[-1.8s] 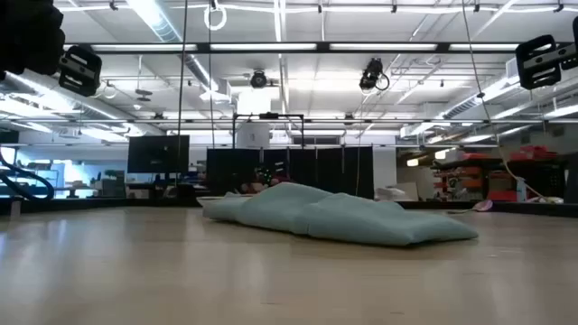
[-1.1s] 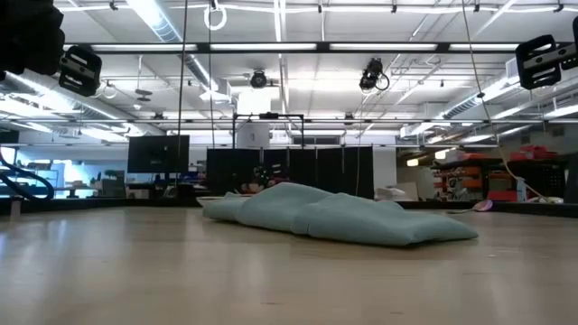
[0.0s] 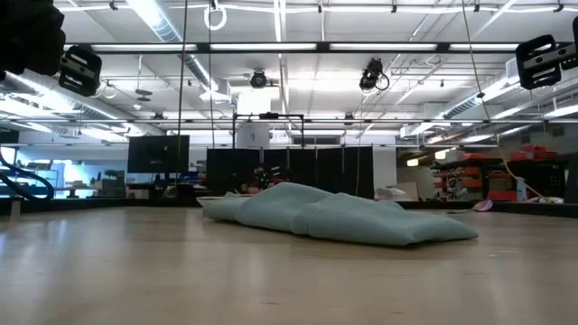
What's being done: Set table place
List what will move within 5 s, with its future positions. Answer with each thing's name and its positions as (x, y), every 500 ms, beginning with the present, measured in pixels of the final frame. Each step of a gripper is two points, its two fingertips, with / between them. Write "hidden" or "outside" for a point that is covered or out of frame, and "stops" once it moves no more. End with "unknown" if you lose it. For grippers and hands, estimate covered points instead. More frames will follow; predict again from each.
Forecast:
light blue cloth napkin: (336, 217) (336, 217) (336, 217) (336, 217) (336, 217) (336, 217) (336, 217) (336, 217) (336, 217) (324, 216) (297, 216)
robot's left gripper: (54, 18)/(38, 9) (54, 17)/(39, 8) outside outside outside outside outside outside stops
robot's right gripper: outside outside outside outside outside outside outside (421, 73)/(422, 74) (433, 174)/(435, 175) (446, 221)/(447, 222) (324, 196)/(325, 196)

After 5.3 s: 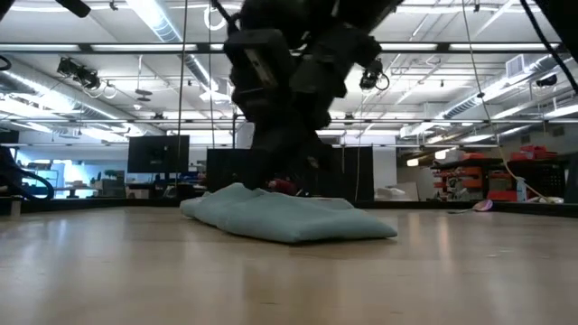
light blue cloth napkin: (285, 216) (285, 216) (285, 216) (265, 216) (220, 216) (184, 216) (138, 216) (122, 216) stops
robot's right gripper: (251, 182)/(252, 184) (339, 151)/(339, 152) (365, 201)/(365, 201) (348, 231)/(348, 231) (287, 222)/(287, 222) (211, 210)/(211, 210) (162, 213)/(163, 213) (114, 193)/(114, 193) (117, 186)/(117, 187) (135, 12)/(136, 13) outside

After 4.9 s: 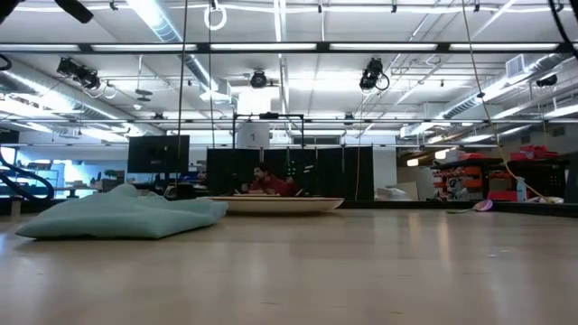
robot's left gripper: outside outside outside outside outside outside (240, 5)/(241, 5) (252, 100)/(253, 98) (264, 123)/(264, 123) (262, 174)/(262, 174) (265, 181)/(266, 181)
robot's right gripper: outside outside (462, 2)/(463, 4) (451, 71)/(452, 73) (435, 66)/(436, 68) outside outside outside stops

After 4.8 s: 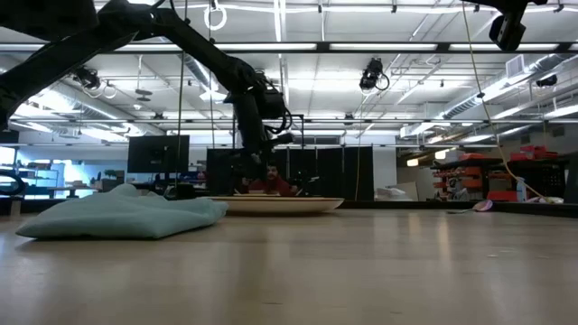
light blue cloth napkin: (122, 216) (122, 216) (122, 216) (122, 216) (122, 216) (120, 216) (111, 216) (102, 216) (100, 216) stops
robot's left gripper: (266, 181)/(268, 180) (266, 184)/(267, 184) (271, 196)/(271, 196) (277, 186)/(277, 186) (263, 192)/(264, 191) (268, 197)/(270, 197) (285, 200)/(287, 199) (295, 201)/(295, 201) (300, 166)/(302, 165) (284, 40)/(284, 39) outside

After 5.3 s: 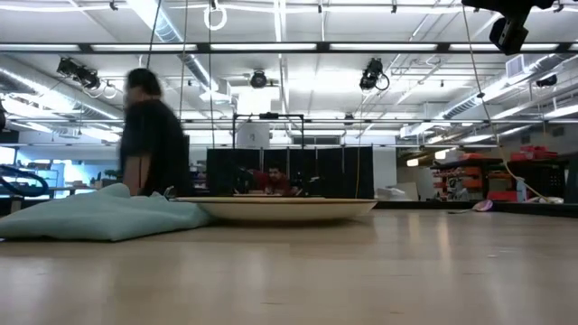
light blue cloth napkin: (97, 216) (97, 216) (97, 216) (97, 216) (97, 216) (95, 217) (103, 212) (140, 205) (161, 204) (174, 203) (175, 203)
robot's left gripper: outside outside outside outside (112, 120)/(116, 116) (103, 212)/(108, 210) (92, 227)/(96, 228) (130, 216)/(133, 217) (140, 210)/(142, 210) (144, 204)/(145, 205) (190, 158)/(194, 157)
robot's right gripper: (462, 3)/(462, 5) (462, 3)/(462, 6) (459, 9)/(458, 12) (458, 26)/(458, 28) (460, 30)/(459, 32) (462, 36)/(462, 38) stops

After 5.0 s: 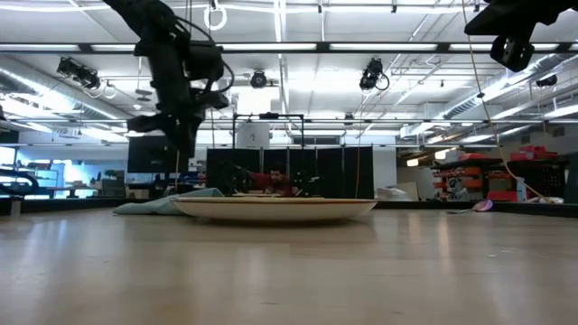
light blue cloth napkin: (175, 203) (175, 203) (166, 204) (149, 204) (141, 203) stops
robot's left gripper: (190, 158)/(194, 157) (201, 189)/(206, 187) (180, 214)/(186, 214) (161, 213)/(167, 213) (152, 212)/(157, 212) (169, 180)/(175, 179) (187, 105)/(193, 100) (135, 3)/outside outside outside outside

